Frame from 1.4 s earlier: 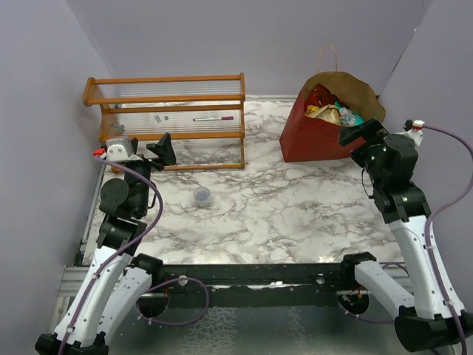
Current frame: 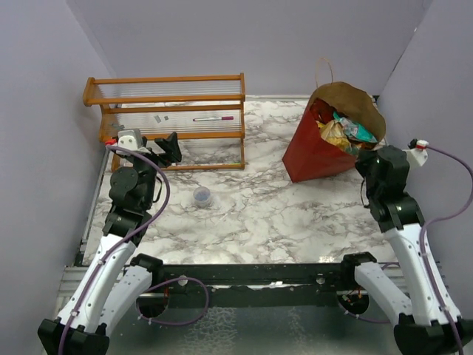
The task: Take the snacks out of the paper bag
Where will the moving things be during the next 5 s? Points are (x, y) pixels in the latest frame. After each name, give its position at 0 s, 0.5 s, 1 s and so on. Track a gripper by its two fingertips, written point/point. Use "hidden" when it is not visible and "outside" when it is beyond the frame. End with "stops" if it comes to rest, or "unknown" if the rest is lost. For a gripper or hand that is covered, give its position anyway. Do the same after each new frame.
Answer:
red paper bag: (333, 133) (350, 174) (350, 175) (349, 174) (339, 173) (310, 181) (302, 187) (303, 191) (305, 193) (306, 194) (305, 189)
gold snack bag: (335, 136) (350, 180) (351, 180) (351, 180) (338, 173) (301, 171) (295, 176) (300, 183) (302, 187) (305, 189) (308, 186)
teal snack packet: (355, 130) (362, 163) (360, 163) (357, 162) (347, 159) (318, 160) (312, 164) (314, 170) (316, 173) (315, 175) (302, 173)
red Doritos bag: (321, 113) (331, 159) (331, 159) (330, 159) (320, 158) (282, 164) (273, 169) (275, 173) (278, 174) (280, 177) (282, 185)
robot's left gripper: (146, 135)/(174, 132) (162, 142)/(187, 141) (184, 161)/(203, 163) (189, 169)/(206, 170) (188, 174)/(204, 174) (188, 177)/(204, 176) (191, 175)/(205, 173) (220, 164)/(234, 158) (248, 147)/(266, 141) (259, 131)/(264, 130) (263, 122)/(263, 122)
robot's right gripper: (364, 152)/(364, 152) (383, 168)/(384, 169) (381, 164)/(389, 171) (389, 153)/(397, 161) (373, 136)/(373, 136) (323, 140)/(324, 139) (329, 148)/(329, 148) (336, 162)/(336, 162) (338, 169)/(339, 169) (342, 170)/(342, 170) (348, 154)/(348, 154)

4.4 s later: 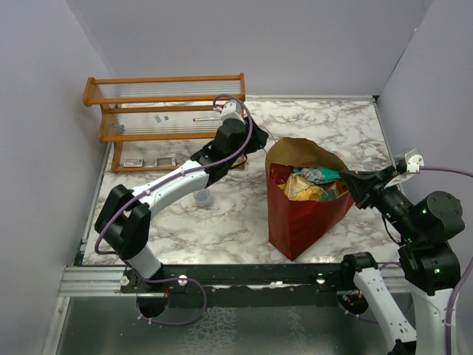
red paper bag: (306, 195) (305, 190) (304, 184) (302, 180) (285, 191) (283, 193) (283, 194) (284, 194) (284, 197) (289, 197) (299, 195)
gold snack bag: (305, 190) (308, 187) (311, 184) (310, 183) (292, 193) (291, 194) (291, 194) (294, 192) (290, 190) (277, 187) (249, 183)
teal snack packet: (318, 176) (304, 173) (290, 170) (276, 168) (263, 176) (262, 177) (263, 177) (264, 177) (263, 182) (269, 183) (284, 179)
red Doritos bag: (280, 175) (282, 183) (283, 191) (283, 200) (269, 209) (268, 211) (269, 212) (269, 213) (268, 217) (274, 215) (281, 209)
robot's left gripper: (257, 136)/(266, 134) (263, 121)/(264, 121) (257, 140)/(257, 140) (255, 186)/(255, 186) (221, 201)/(238, 206) (251, 180)/(264, 199) (284, 197)/(283, 214) (289, 206)/(289, 211) (285, 181)/(286, 181) (266, 135)/(266, 136) (192, 126)/(192, 126)
robot's right gripper: (341, 170)/(341, 170) (348, 158)/(348, 158) (338, 131)/(339, 131) (324, 117)/(324, 117) (307, 141)/(307, 140) (307, 142)/(307, 141) (307, 142)/(307, 141) (307, 142)/(308, 142) (316, 151)/(317, 151) (337, 146)/(337, 146) (350, 145)/(350, 145)

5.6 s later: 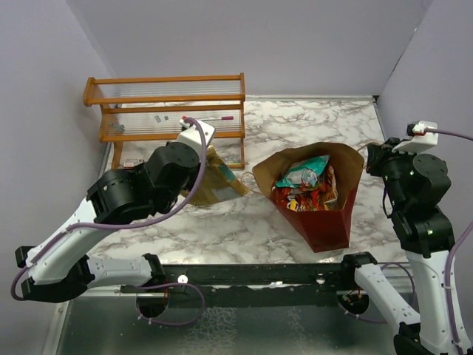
red paper bag: (312, 192) (309, 193) (305, 194) (305, 195) (302, 196) (297, 206) (300, 217) (302, 216) (303, 201) (305, 188) (307, 194)
gold snack bag: (213, 179) (166, 185) (118, 195) (143, 203) (161, 210) (167, 214) (165, 213) (157, 208) stops
teal snack packet: (303, 173) (299, 174) (296, 174) (296, 175) (293, 176) (284, 185) (284, 198) (283, 196) (279, 184) (277, 177) (279, 188)
red and yellow candy packet: (305, 198) (301, 199) (298, 199) (297, 199) (294, 200) (287, 203) hidden hidden hidden hidden (308, 201)
red Doritos bag: (291, 203) (287, 203) (283, 204) (282, 204) (280, 205) (273, 214) (277, 228) (276, 227) hidden hidden (297, 214)
robot's left gripper: (192, 161)/(192, 161) (148, 153)/(149, 153) (111, 174)/(111, 174) (160, 183)/(160, 183) (180, 200)/(184, 199) (177, 184)/(198, 180) (218, 177)/(233, 180) (262, 205)/(277, 215) (284, 214)/(298, 227) (287, 214)/(302, 228) (278, 202)/(293, 211)
robot's right gripper: (371, 143)/(372, 143) (368, 144)/(369, 144) (359, 142)/(359, 142) (358, 144)/(358, 144) (352, 145)/(353, 145) (315, 173)/(316, 173) (330, 172)/(331, 172) (306, 151)/(306, 151) (296, 133)/(296, 133) (299, 141)/(299, 140) (313, 147)/(313, 147)

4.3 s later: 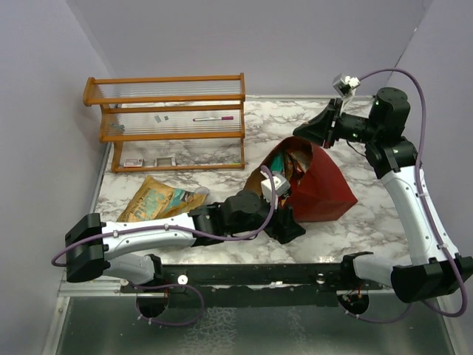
red paper bag: (303, 185) (307, 192) (307, 194) (310, 202) (310, 206) (309, 208) (307, 209) stops
gold snack bag: (157, 208) (157, 208) (157, 208) (157, 208) (157, 208) (157, 208) (157, 208) (158, 209) (163, 212) (160, 212) (148, 213)
teal snack packet: (276, 170) (278, 185) hidden hidden hidden hidden (284, 200) (278, 195) (231, 189) hidden hidden
red and yellow candy packet: hidden (307, 201) (310, 201) hidden hidden hidden (268, 229) (268, 227) stops
red Doritos bag: hidden (297, 214) (298, 214) hidden hidden hidden hidden hidden (285, 217) stops
robot's left gripper: (292, 218)/(305, 230) (271, 198)/(288, 211) (276, 199)/(293, 206) (274, 190)/(297, 195) (280, 196)/(283, 197) (271, 203)/(275, 205) (285, 203)/(288, 205) (282, 193)/(285, 195) (212, 177)/(215, 179) (171, 172)/(174, 172) (165, 186)/(167, 186)
robot's right gripper: (293, 132)/(293, 132) (313, 148)/(313, 148) (314, 147)/(314, 147) (317, 149)/(317, 148) (320, 153)/(321, 153) (330, 150)/(330, 150) stops

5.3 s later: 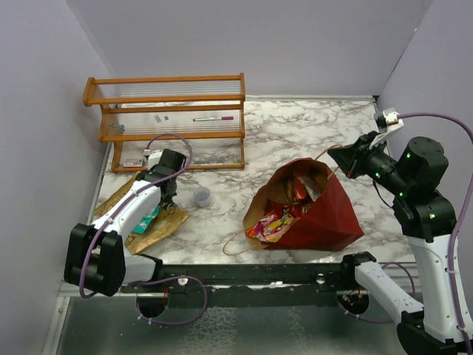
red and yellow candy packet: (271, 225) (271, 225) (271, 225) (271, 225) (271, 225) (273, 224) (278, 224) (278, 213) (241, 187) (193, 157) (153, 166)
robot's left gripper: (158, 196)/(160, 195) (148, 194)/(167, 185) (181, 172)/(197, 168) (238, 203)/(249, 214) (252, 225)/(258, 246) (262, 223)/(262, 241) (274, 226)/(273, 241) (270, 222)/(270, 225) (235, 189)/(236, 191) (190, 176)/(192, 177) (159, 172)/(162, 173)

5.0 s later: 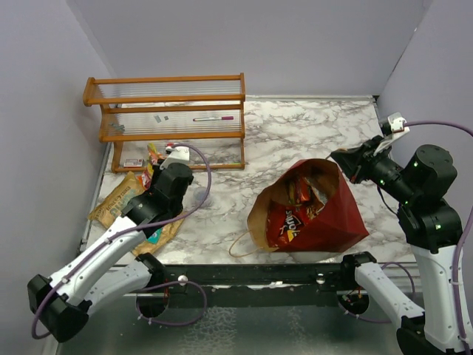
red paper bag: (309, 210) (309, 211) (309, 211) (306, 212) (306, 215) (310, 219) (313, 222) stops
teal snack packet: (153, 216) (154, 218) (155, 219) (156, 220) (152, 217) (151, 217) (151, 217) (151, 217) (147, 219) stops
red and yellow candy packet: (152, 166) (134, 173) (157, 181) (163, 182) stops
red Doritos bag: (289, 225) (289, 226) (289, 226) (289, 227) (291, 231) (297, 236) (301, 240) (297, 243) stops
robot's left gripper: (157, 173)/(160, 173) (139, 180)/(141, 179) (148, 182)/(168, 179) (175, 176)/(193, 174) (238, 189)/(246, 194) (278, 223)/(292, 231) (289, 222)/(306, 230) (302, 193)/(319, 196) (300, 193)/(319, 195) (305, 187)/(312, 187) (302, 187)/(302, 187)
robot's right gripper: (333, 152)/(333, 152) (333, 153)/(333, 153) (333, 153)/(334, 153) (327, 162)/(327, 162) (325, 168)/(325, 168) (327, 166)/(328, 166) (328, 165)/(329, 165) (329, 166)/(329, 166) (329, 167)/(330, 167) (330, 167)/(330, 167) (336, 167)/(336, 166)

